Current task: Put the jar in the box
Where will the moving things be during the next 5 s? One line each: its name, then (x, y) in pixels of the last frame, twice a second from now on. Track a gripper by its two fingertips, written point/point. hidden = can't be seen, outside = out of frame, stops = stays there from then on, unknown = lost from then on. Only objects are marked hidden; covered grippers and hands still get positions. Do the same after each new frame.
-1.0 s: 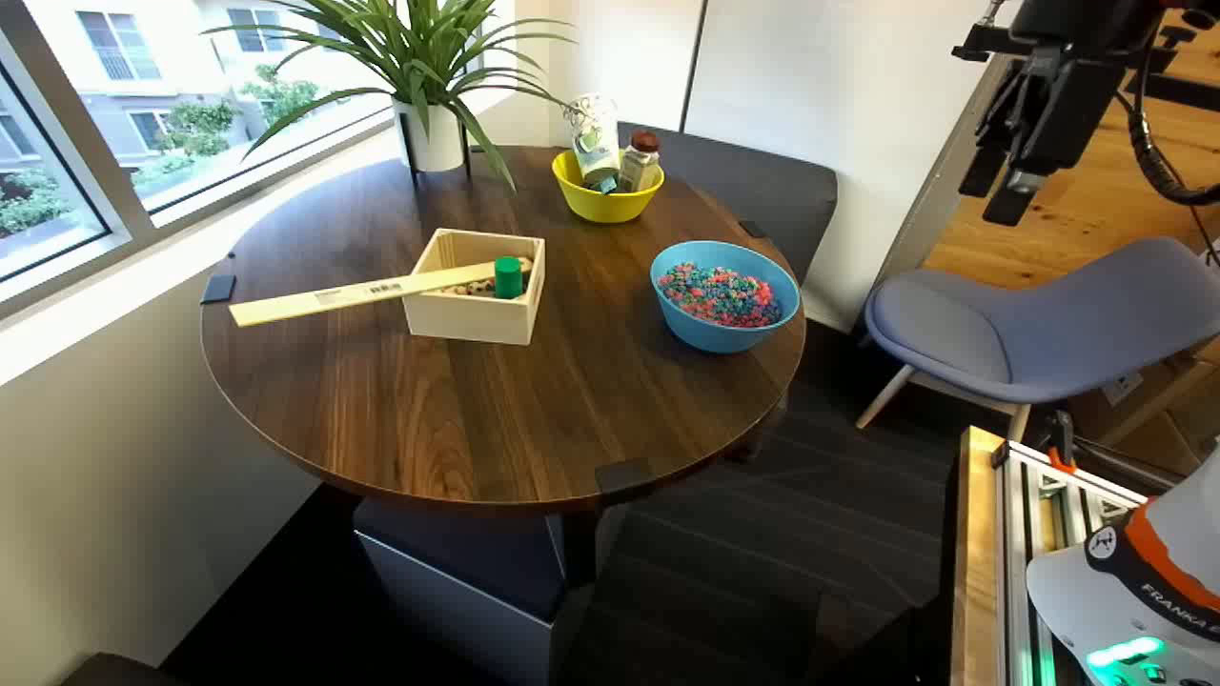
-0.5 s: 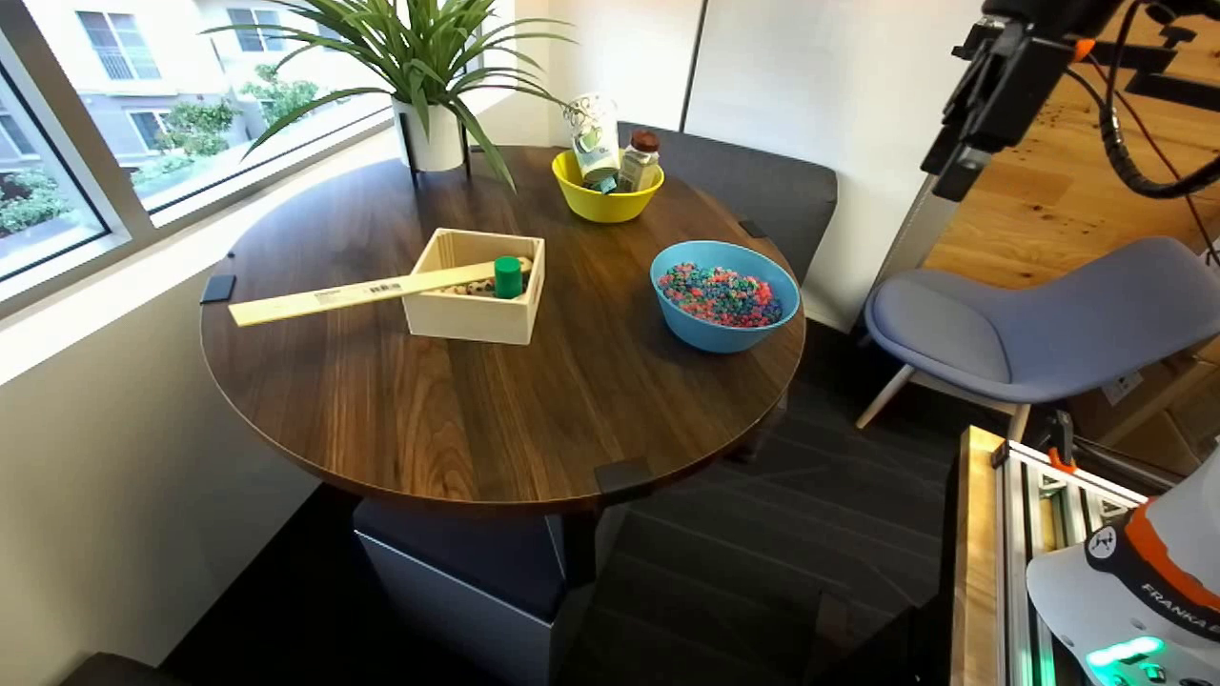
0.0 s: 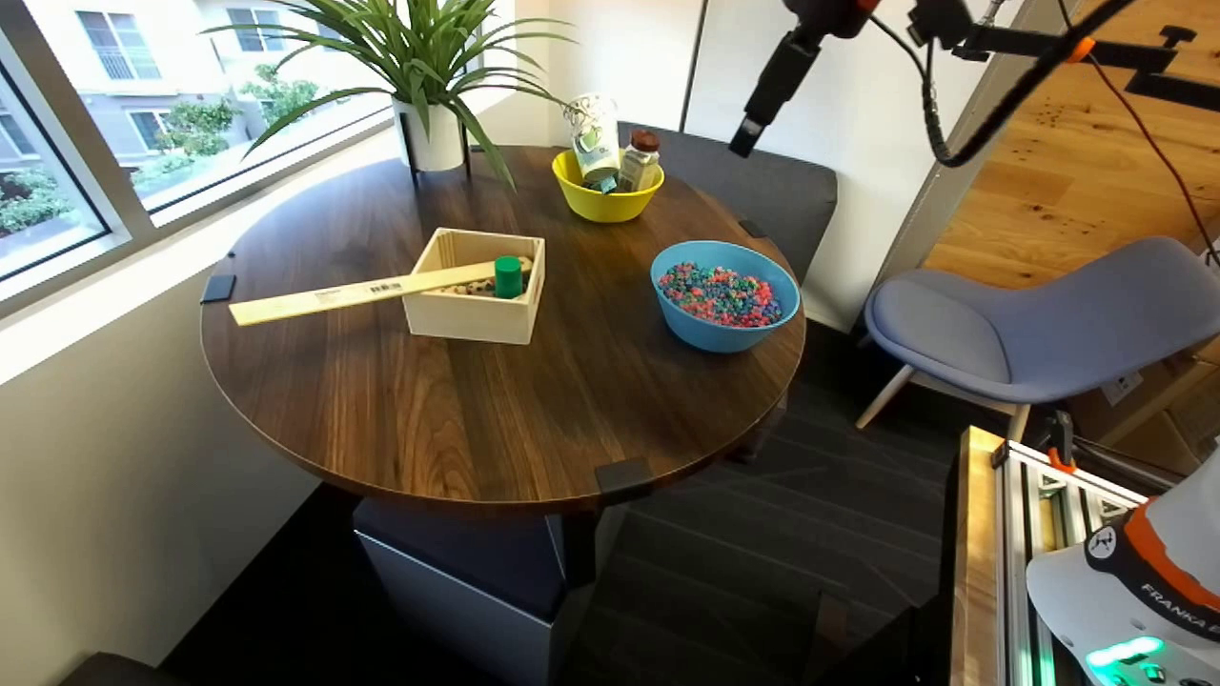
clear jar with brown lid: (639, 164) (639, 164) (639, 164) (639, 164) (639, 164) (651, 162) (625, 152) (580, 138) (534, 124) (485, 159) (452, 202)
gripper: (756, 121)/(736, 152) (704, 117)/(675, 143) (704, 124)/(668, 148) (673, 150)/(635, 170) (656, 147)/(620, 165) (654, 156)/(635, 166) (661, 138)/(642, 147) (600, 83)/(582, 89) (523, 101)/(505, 106) (490, 132)/(470, 140) (453, 186)/(432, 201)

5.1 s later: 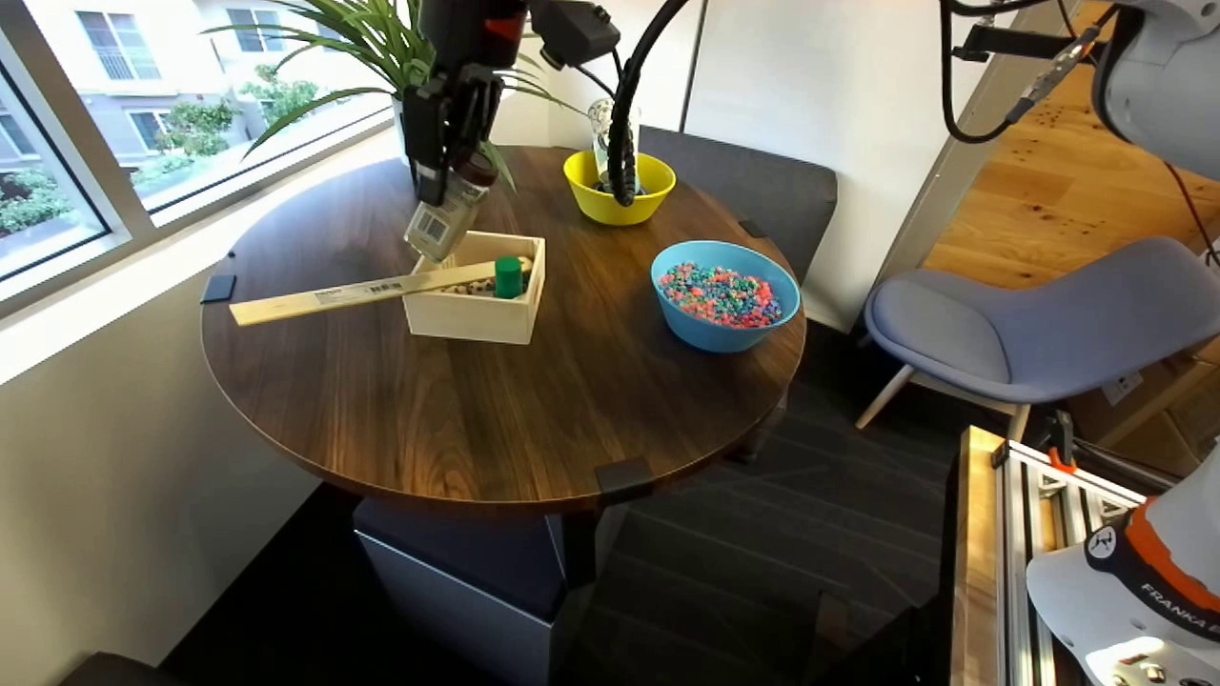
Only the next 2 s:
clear jar with brown lid: (448, 208) (439, 204) (454, 219) (497, 235) (507, 250)
gripper: (453, 185)/(432, 201) (443, 178)/(422, 197) (457, 197)/(438, 220) (500, 216)/(484, 240) (499, 220)/(476, 255)

